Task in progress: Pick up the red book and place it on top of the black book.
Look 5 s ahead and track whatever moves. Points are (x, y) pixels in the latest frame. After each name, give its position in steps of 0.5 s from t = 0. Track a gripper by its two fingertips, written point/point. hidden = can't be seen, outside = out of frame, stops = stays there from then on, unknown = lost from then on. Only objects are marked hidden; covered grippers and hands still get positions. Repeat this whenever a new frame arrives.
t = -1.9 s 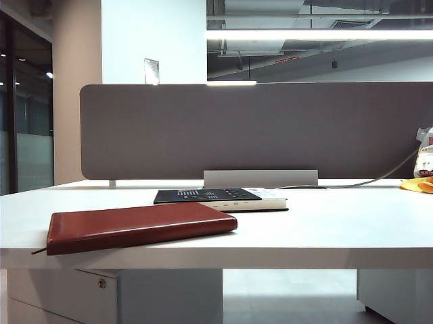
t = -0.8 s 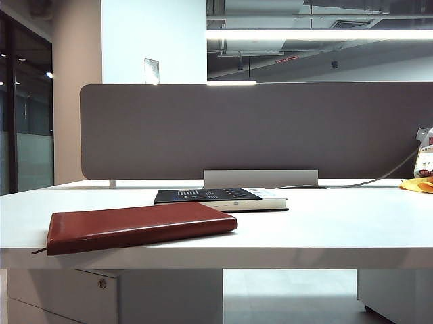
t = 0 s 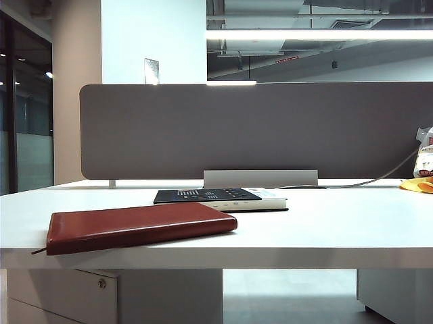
robot's left gripper: outside outside outside outside outside outside outside outside (11, 133)/(20, 108) (30, 196)/(45, 167) (38, 244)/(63, 204)
robot's right gripper: outside outside outside outside outside outside outside outside (369, 6)/(369, 6) stops

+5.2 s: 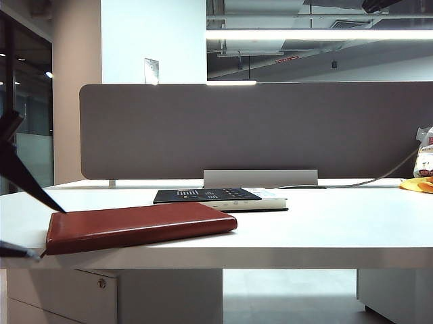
red leather book: (139, 225) (139, 225) (139, 225) (139, 225) (149, 219) (157, 206) (171, 171) (184, 147) (196, 146) (204, 159) (216, 164)
robot's left gripper: (35, 253)/(61, 214) (36, 268)/(65, 224) (53, 264)/(77, 220) (71, 259)/(84, 234) (81, 239)/(86, 228) (92, 214)/(95, 206) (110, 163)/(111, 156) (129, 132)/(130, 126) (143, 137)/(145, 131) (153, 154)/(154, 149) (172, 153)/(173, 148)
robot's right gripper: (370, 7)/(370, 7) (370, 7)/(370, 7) (370, 7)/(370, 7) (370, 7)/(370, 7) (370, 7)/(370, 7) (370, 7)/(370, 7) (370, 7)/(370, 7) (370, 7)/(370, 7) (372, 9)/(372, 9) (375, 13)/(375, 13) (378, 15)/(378, 15)

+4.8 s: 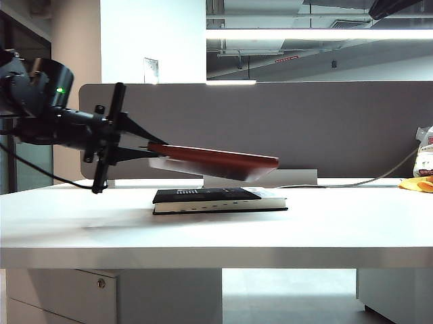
red leather book: (212, 161) (221, 168) (221, 175) (219, 179) (215, 180) (222, 187) stops
robot's left gripper: (167, 152)/(168, 147) (177, 158)/(178, 153) (177, 170)/(179, 165) (175, 175)/(179, 162) (170, 182)/(178, 162) (155, 187)/(166, 174) (129, 180)/(132, 177) (117, 145)/(117, 144) (108, 118)/(108, 117) (82, 94)/(82, 94) (40, 86)/(41, 86)
robot's right gripper: (377, 15)/(377, 15) (378, 15)/(378, 15) (378, 15)/(378, 15) (379, 17)/(379, 17) (379, 16)/(379, 16) (379, 17)/(379, 17) (379, 16)/(379, 16) (380, 16)/(380, 16) outside outside outside

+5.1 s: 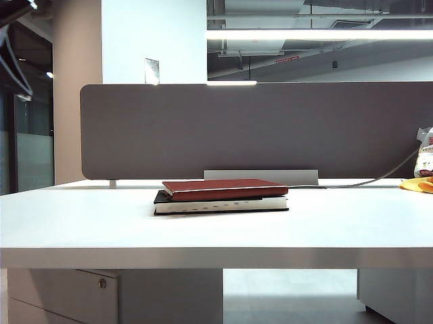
robot's left gripper: (27, 91)/(28, 91) outside outside outside outside outside outside outside outside outside outside

